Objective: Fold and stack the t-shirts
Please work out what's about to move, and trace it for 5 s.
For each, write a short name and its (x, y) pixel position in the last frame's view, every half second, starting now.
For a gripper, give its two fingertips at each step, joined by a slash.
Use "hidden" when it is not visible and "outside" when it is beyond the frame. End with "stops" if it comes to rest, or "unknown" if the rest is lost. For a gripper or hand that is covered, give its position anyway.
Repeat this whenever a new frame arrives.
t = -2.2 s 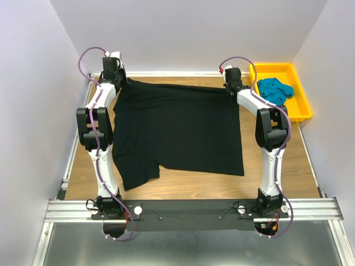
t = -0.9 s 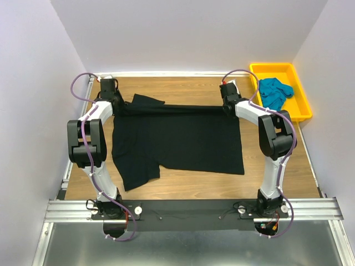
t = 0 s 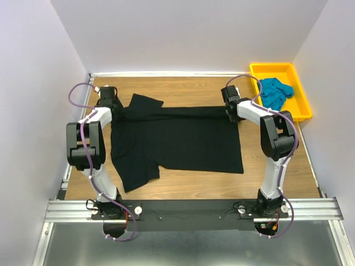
black t-shirt: (172, 140) (172, 140) (172, 140) (172, 140) (172, 140) (172, 140) (172, 140) (172, 140) (173, 136) (174, 130) (173, 126)
robot's left gripper: (115, 117)/(123, 113) (106, 113)/(120, 104) (111, 115)/(123, 107) (114, 113)/(125, 105) (115, 112)/(124, 106) (120, 107)/(128, 102) (130, 94)/(140, 92) (131, 100)/(139, 99) (133, 98)/(133, 98) (126, 69)/(126, 69) (122, 64)/(127, 62)
robot's right gripper: (238, 120)/(243, 119) (230, 114)/(242, 113) (242, 115)/(251, 120) (237, 118)/(243, 124) (239, 121)/(239, 121) (239, 115)/(239, 115) (238, 116)/(238, 116) (236, 115)/(236, 115) (236, 110)/(236, 110) (235, 87)/(235, 87) (230, 84)/(234, 87)

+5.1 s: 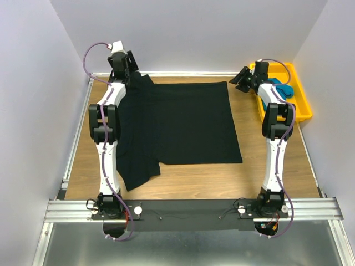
black t-shirt: (173, 125) (173, 128) (173, 130) (174, 132) (180, 137) (183, 139) stops
robot's left gripper: (119, 66)/(131, 62) (112, 75)/(125, 70) (119, 134)/(133, 130) (126, 151)/(139, 148) (130, 146)/(142, 143) (123, 150)/(132, 146) (111, 145)/(123, 137) (120, 100)/(129, 96) (126, 99)/(134, 97) (128, 103)/(136, 100) (127, 103)/(135, 101)
robot's right gripper: (229, 82)/(235, 87) (217, 97)/(227, 100) (213, 139)/(225, 140) (225, 153)/(239, 156) (233, 147)/(247, 152) (227, 147)/(241, 151) (230, 133)/(244, 137) (227, 106)/(239, 109) (226, 107)/(238, 110) stops

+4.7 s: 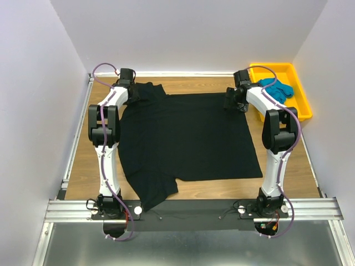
robot's left gripper: (128, 103)/(135, 101) (125, 103)/(133, 101) (129, 101)/(131, 101) (129, 101)/(129, 101) (129, 101)/(129, 101) (129, 101)/(129, 101) (129, 101)/(129, 101) (128, 100)/(128, 100) (126, 96)/(126, 96) (125, 103)/(125, 103) (122, 104)/(122, 104)
robot's right gripper: (226, 110)/(238, 112) (226, 110)/(238, 112) (226, 110)/(237, 112) (231, 94)/(238, 95) (235, 92)/(240, 93) (234, 90)/(239, 91) (236, 90)/(236, 90) (236, 90)/(236, 90) (239, 88)/(239, 88) (241, 93)/(241, 93) (243, 96)/(243, 96)

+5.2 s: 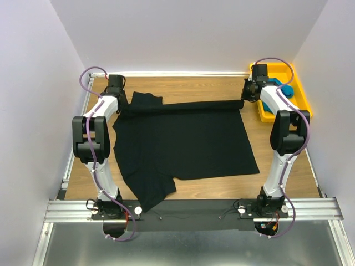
robot's left gripper: (122, 108)/(122, 108) (120, 109)/(120, 109) (121, 118)/(121, 118) (121, 119)/(121, 119) (117, 113)/(117, 113) (118, 122)/(118, 122) (117, 124)/(117, 124) (117, 133)/(119, 133) (107, 124)/(122, 119) (115, 117)/(130, 112) (121, 111)/(132, 107)
robot's right gripper: (243, 99)/(243, 99) (243, 102)/(243, 102) (241, 110)/(241, 110) (241, 115)/(241, 115) (240, 115)/(240, 115) (240, 116)/(240, 116) (241, 118)/(241, 118) (240, 118)/(241, 118) (232, 106)/(243, 109) (193, 111)/(200, 112) (164, 113)/(170, 114)

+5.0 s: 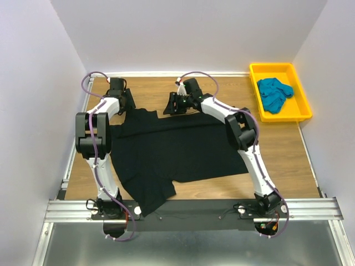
robot's left gripper: (121, 111)/(132, 107) (123, 113)/(131, 110) (130, 112)/(130, 112) (129, 111)/(129, 111) (129, 124)/(129, 124) (131, 140)/(131, 140) (129, 132)/(129, 132) (129, 127)/(129, 127) (134, 131)/(134, 131) (140, 151)/(140, 151) (139, 165)/(150, 163)
robot's right gripper: (164, 113)/(170, 114) (155, 111)/(159, 112) (153, 116)/(153, 116) (154, 116)/(154, 116) (157, 125)/(157, 125) (158, 140)/(158, 140) (158, 137)/(158, 137) (159, 132)/(159, 132) (160, 136)/(160, 136) (165, 147)/(165, 147) (168, 152)/(171, 151)

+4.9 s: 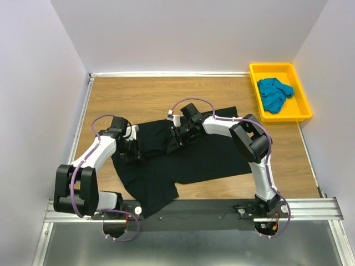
black t-shirt: (179, 153) (179, 152) (178, 152) (177, 151) (174, 149) (173, 148) stops
robot's left gripper: (138, 164)/(145, 163) (141, 157)/(152, 156) (122, 142)/(130, 139) (119, 137)/(122, 134) (115, 122)/(123, 117) (118, 119)/(124, 114) (118, 115)/(127, 109) (140, 125)/(143, 124) (148, 144)/(148, 144) (149, 150)/(149, 150) (150, 146)/(151, 146)
robot's right gripper: (167, 152)/(170, 151) (171, 142)/(176, 139) (216, 121)/(222, 123) (230, 122)/(234, 126) (227, 103)/(231, 106) (228, 106)/(232, 109) (232, 102)/(236, 105) (219, 107)/(223, 109) (218, 109)/(222, 111) stops

